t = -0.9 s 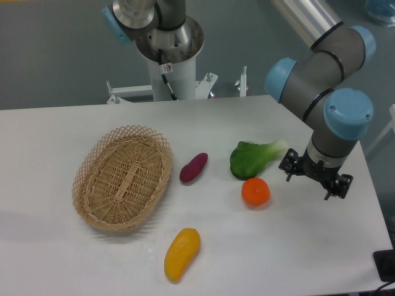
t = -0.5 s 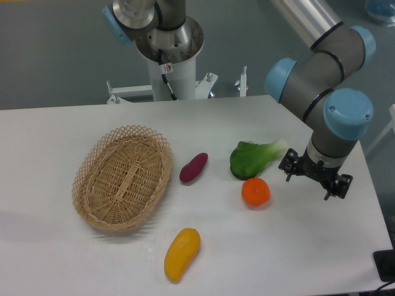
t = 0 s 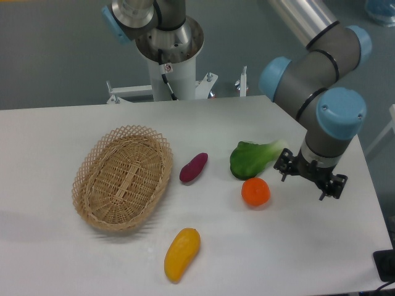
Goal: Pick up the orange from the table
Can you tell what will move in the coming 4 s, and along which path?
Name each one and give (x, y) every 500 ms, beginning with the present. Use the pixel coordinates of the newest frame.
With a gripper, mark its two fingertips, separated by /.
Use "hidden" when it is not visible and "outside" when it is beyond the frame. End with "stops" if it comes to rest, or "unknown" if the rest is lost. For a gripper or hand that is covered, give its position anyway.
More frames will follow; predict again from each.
orange: (256, 192) (256, 192) (256, 192) (255, 192) (255, 192) (254, 192) (263, 194) (277, 193) (289, 194)
gripper: (322, 196)/(287, 179) (287, 194)/(255, 177) (277, 198)/(247, 182) (271, 199)/(242, 183) (267, 200)/(239, 184) (262, 199)/(245, 189) (272, 202)/(254, 192) (287, 200)/(268, 190) (300, 201)/(278, 190)

